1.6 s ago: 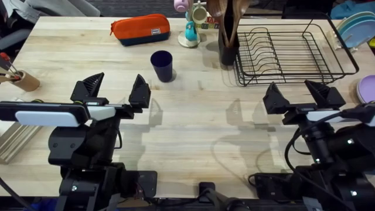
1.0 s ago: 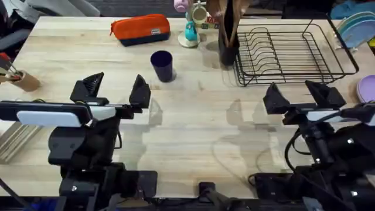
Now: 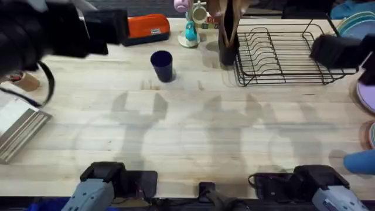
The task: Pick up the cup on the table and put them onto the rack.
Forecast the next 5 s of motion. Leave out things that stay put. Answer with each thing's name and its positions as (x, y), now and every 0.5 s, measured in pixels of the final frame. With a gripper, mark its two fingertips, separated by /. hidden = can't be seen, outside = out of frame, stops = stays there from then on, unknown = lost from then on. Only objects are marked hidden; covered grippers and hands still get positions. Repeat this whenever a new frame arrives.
dark purple plastic cup: (162, 66) (162, 66) (162, 66) (162, 66) (162, 66) (162, 66) (162, 66) (162, 66) (163, 66) (174, 60) (201, 48)
robot's left gripper: (65, 11)/(115, 16) (71, 10)/(118, 15) (84, 18)/(126, 22) (112, 16)/(146, 21) (129, 36)/(157, 39) (154, 40)/(181, 46) (164, 57)/(188, 63) (165, 62)/(189, 68) (175, 66)/(179, 67) (178, 65)/(178, 65) (212, 44)/(212, 44)
robot's right gripper: (321, 36)/(369, 36) (319, 28)/(366, 27) (319, 26)/(363, 30) (306, 30)/(346, 35) stops

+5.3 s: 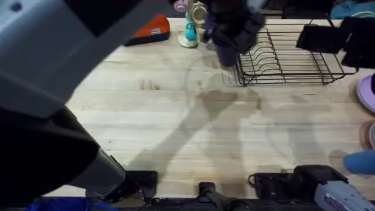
dark purple plastic cup: (226, 45) (261, 31) (265, 35) (259, 46) (253, 57) (251, 60) (251, 63) stops
robot's left gripper: (240, 47)/(240, 47) (272, 34)/(272, 34) (277, 38)/(277, 38) (266, 55)/(266, 55) (262, 60)/(262, 60) (259, 65)/(259, 65) (256, 63)/(261, 69) (260, 54)/(266, 61) (261, 47)/(269, 56) (236, 12)/(253, 28) outside/(228, 10)
robot's right gripper: (304, 35)/(342, 40) (301, 44)/(339, 47) (322, 40)/(366, 44) (325, 40)/(371, 44) stops

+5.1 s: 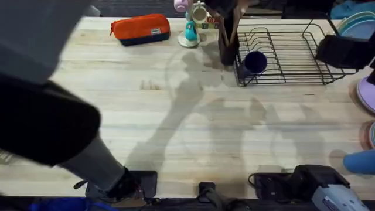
robot's left gripper: outside/(220, 7) outside outside/(144, 4) (113, 31)/(151, 47) (131, 48)/(162, 60) stops
robot's right gripper: (325, 41)/(371, 44) (327, 36)/(374, 40) (327, 36)/(374, 40) (322, 46)/(367, 49) (334, 72)/outside (370, 97)/outside outside outside outside outside (357, 131)/outside

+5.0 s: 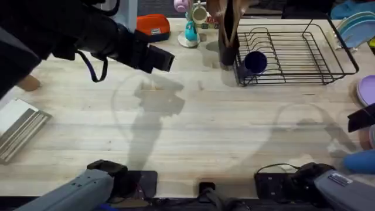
light blue plastic cup: (367, 162) (367, 162) (365, 160) (353, 117) (340, 74) (316, 44) (278, 53) (266, 57) (265, 52) (267, 55) (261, 61)
robot's right gripper: (357, 131)/outside (357, 136)/outside (368, 148)/(369, 148) outside (363, 54)/(363, 54) (310, 30)/(310, 30) (265, 44)/(265, 44) (257, 48)/(257, 48) (256, 43)/(256, 43) (258, 46)/(258, 46) (250, 56)/(250, 56)

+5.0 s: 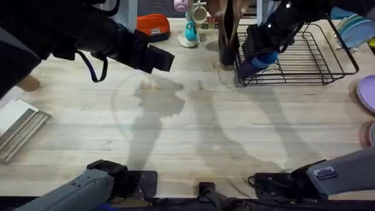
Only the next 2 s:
robot's left gripper: (131, 47)/(162, 60) (131, 47)/(162, 60) (131, 47)/(162, 60) (131, 47)/(162, 60) (116, 36)/(154, 51)
robot's right gripper: (250, 56)/(250, 56) (248, 56)/(253, 56) (248, 44)/(267, 41) (258, 39)/(297, 32) (281, 54)/(327, 50)

